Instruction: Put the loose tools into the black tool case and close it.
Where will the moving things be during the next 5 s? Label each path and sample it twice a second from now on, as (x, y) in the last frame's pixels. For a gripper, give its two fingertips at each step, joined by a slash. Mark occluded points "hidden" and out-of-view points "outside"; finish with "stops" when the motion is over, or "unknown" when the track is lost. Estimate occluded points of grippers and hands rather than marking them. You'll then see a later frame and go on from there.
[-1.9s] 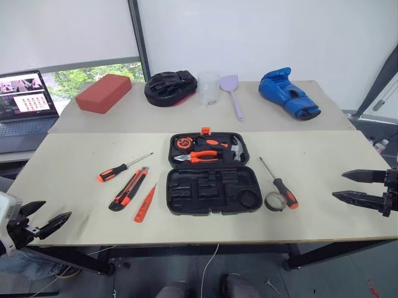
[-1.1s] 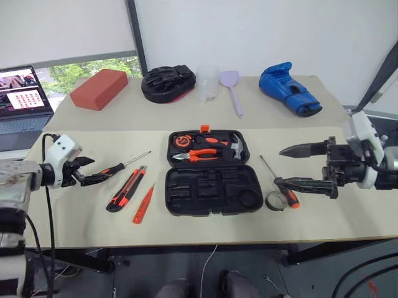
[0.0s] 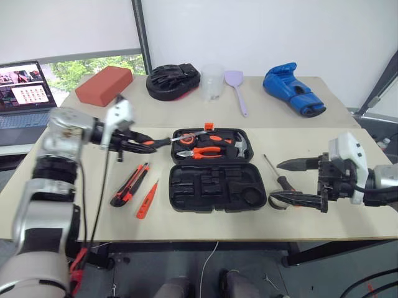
black and orange screwdriver: (168, 141) (183, 154) (197, 166) (199, 169) stops
roll of black tape: (279, 199) (279, 199) (279, 199) (279, 199) (279, 199) (278, 199) (278, 199) (278, 199) (278, 199) (284, 197) (275, 188)
left gripper: (153, 140)/(157, 150) (169, 151)/(172, 160) (186, 162)/(187, 171) (199, 166)/(200, 172) (201, 167)/(202, 171) (200, 163)/(202, 171) (199, 154)/(201, 169) (198, 146)/(200, 168) (195, 162)/(194, 188) (196, 160)/(197, 186) (197, 160)/(198, 188)
right gripper: (276, 166)/(269, 194) (277, 165)/(268, 193) (277, 164)/(266, 191) (275, 165)/(265, 192) (275, 166)/(264, 192) (281, 169)/(269, 193) (292, 175)/(276, 194) (303, 180)/(283, 194) (307, 191)/(285, 199) (305, 184)/(283, 194) (304, 171)/(280, 182)

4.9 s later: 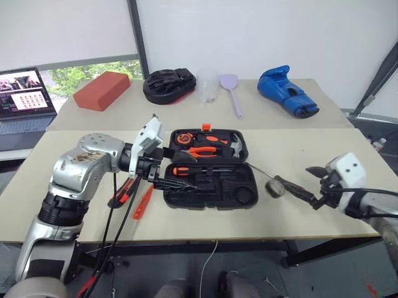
black and orange screwdriver: (282, 182) (282, 182) (280, 169) (254, 159) (220, 175) (221, 176) (220, 177) (218, 177) (222, 176) stops
roll of black tape: (275, 188) (272, 188) (267, 187) (267, 186) (270, 187) (268, 187) (267, 187) (265, 186) (269, 187) stops
left gripper: (197, 160)/(198, 188) (199, 161)/(199, 188) (192, 161)/(193, 187) (177, 163)/(179, 188) (170, 164)/(174, 190) (171, 161)/(175, 187) (171, 161)/(176, 186) (160, 164)/(167, 187) (92, 186)/(111, 200) (116, 191)/(137, 202) (134, 195)/(150, 202)
right gripper: (305, 169)/(279, 181) (297, 178)/(282, 188) (291, 171)/(282, 179) (265, 159)/(260, 166) (230, 169)/(228, 180) (230, 169)/(229, 183) (220, 172)/(219, 179) (208, 165)/(208, 170) (212, 157)/(207, 179) (214, 160)/(207, 187) (216, 163)/(209, 191)

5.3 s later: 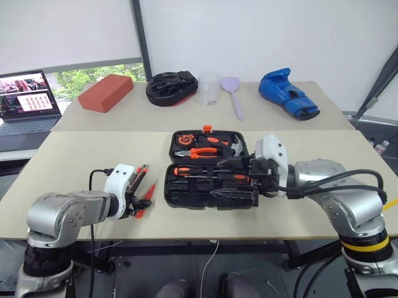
orange voltage tester pen: (146, 201) (159, 194) (176, 187) (188, 181) stops
left gripper: (141, 198)/(152, 202) (155, 190)/(161, 195) (171, 182)/(174, 189) (184, 176)/(185, 183) (185, 176)/(185, 185) (188, 161)/(187, 174) (193, 170)/(192, 177) (196, 177)/(195, 179) (190, 174)/(190, 177) (189, 175)/(188, 178) (187, 169)/(186, 172)
right gripper: (216, 165)/(210, 192) (220, 174)/(214, 204) (225, 177)/(219, 207) (229, 179)/(222, 207) (228, 175)/(220, 202) (228, 173)/(220, 200) (229, 172)/(220, 198) (229, 171)/(219, 196) stops

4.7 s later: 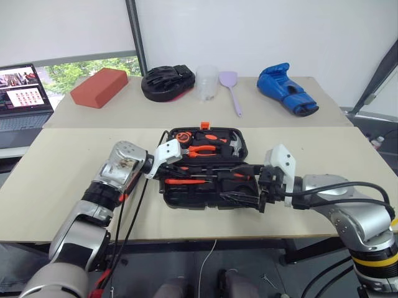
orange and black utility knife: (126, 186) (126, 186) (126, 186) (126, 186) (126, 186) (128, 186) (125, 187) (132, 167) (186, 194) (196, 198) (197, 198)
left gripper: (190, 174)/(190, 178) (185, 165)/(185, 169) (192, 178)/(192, 182) (161, 179)/(167, 187) (130, 179)/(142, 193) (94, 184)/(115, 198) (113, 185)/(131, 196) (124, 165)/(133, 175) (177, 187)/(177, 203) (186, 191)/(188, 208) (195, 183)/(194, 206)
right gripper: (230, 171)/(220, 194) (230, 171)/(220, 194) (230, 169)/(220, 194) (223, 169)/(216, 194) (217, 168)/(212, 194) (211, 167)/(207, 195) (206, 171)/(203, 201) (212, 177)/(208, 207) (224, 182)/(218, 212) (227, 181)/(222, 211) (229, 180)/(223, 209)

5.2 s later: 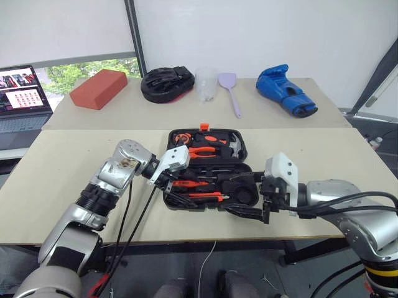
black and orange screwdriver: (197, 171) (197, 171) (198, 171) (197, 171) (196, 171) (195, 171) (197, 171) (197, 171) (197, 171) (192, 181) (191, 186)
black and orange screwdriver: (223, 177) (223, 177) (225, 177) (225, 177) (223, 177) (222, 177) (223, 177) (223, 177) (223, 177) (220, 189) (219, 194)
orange voltage tester pen: (188, 183) (188, 183) (190, 183) (190, 183) (189, 183) (188, 183) (188, 183) (188, 183) (188, 183) (183, 193) (183, 199)
orange and black utility knife: (197, 198) (197, 199) (198, 197) (198, 197) (197, 197) (197, 197) (198, 197) (198, 197) (198, 197) (190, 210) (190, 216)
roll of black tape: hidden hidden hidden (270, 188) (272, 187) (262, 181) (249, 192) (244, 195) (244, 195) (240, 211) (241, 216)
black tool case: (210, 171) (210, 171) (211, 171) (210, 171) (209, 171) (208, 171) (210, 171) (210, 171) (210, 171) (205, 181) (205, 186)
left gripper: (199, 179)/(197, 206) (192, 194)/(191, 197) (192, 190)/(190, 199) (195, 167)/(192, 188) (193, 166)/(193, 193) (193, 169)/(190, 196) (193, 173)/(188, 201) (193, 173)/(188, 201) (154, 181)/(154, 184) (156, 189)/(155, 193) (157, 179)/(156, 182)
right gripper: (229, 179)/(223, 208) (229, 179)/(223, 208) (240, 182)/(232, 209) (262, 185)/(252, 209) (268, 187)/(257, 201) (257, 181)/(253, 186) (246, 193)/(239, 201) (240, 194)/(237, 210) (261, 173)/(261, 175) (253, 194)/(253, 197) (250, 179)/(244, 184)

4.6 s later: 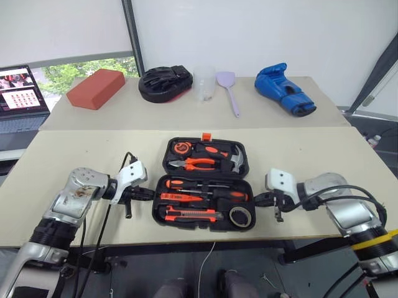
black and orange screwdriver: (191, 184) (192, 186) (192, 186) (193, 181) (193, 175) (193, 173) (190, 175) hidden hidden hidden hidden
black and orange screwdriver: (219, 194) (220, 194) (220, 194) (221, 187) (222, 180) (220, 178) (216, 183) hidden hidden hidden hidden
orange voltage tester pen: (182, 197) (183, 199) (184, 200) (185, 195) (186, 189) (185, 186) (181, 186) hidden hidden hidden hidden
orange and black utility knife: (189, 215) (191, 217) (192, 217) (194, 210) (196, 204) (194, 201) (187, 201) hidden hidden hidden hidden
roll of black tape: (240, 217) (242, 216) (243, 215) (244, 207) (245, 199) (243, 197) (236, 202) hidden hidden hidden hidden
black tool case: (205, 185) (205, 186) (206, 186) (206, 176) (207, 166) (206, 168) (205, 185) (210, 188) stops
left gripper: (155, 192)/(155, 197) (157, 176)/(157, 179) (159, 161)/(158, 163) (161, 155)/(160, 158) (162, 149)/(162, 152) (157, 149)/(160, 155) (144, 155)/(151, 166) (143, 151)/(149, 160) (165, 172)/(163, 176) (180, 175)/(179, 179) (196, 179)/(194, 182)
right gripper: (253, 198)/(253, 202) (249, 174)/(241, 180) (246, 154)/(233, 161) (246, 148)/(238, 154) (245, 143)/(243, 147) (254, 145)/(251, 151) (263, 173)/(257, 185) (251, 214)/(249, 229) (245, 202)/(245, 204) (237, 203)/(237, 206) (228, 204)/(229, 207)

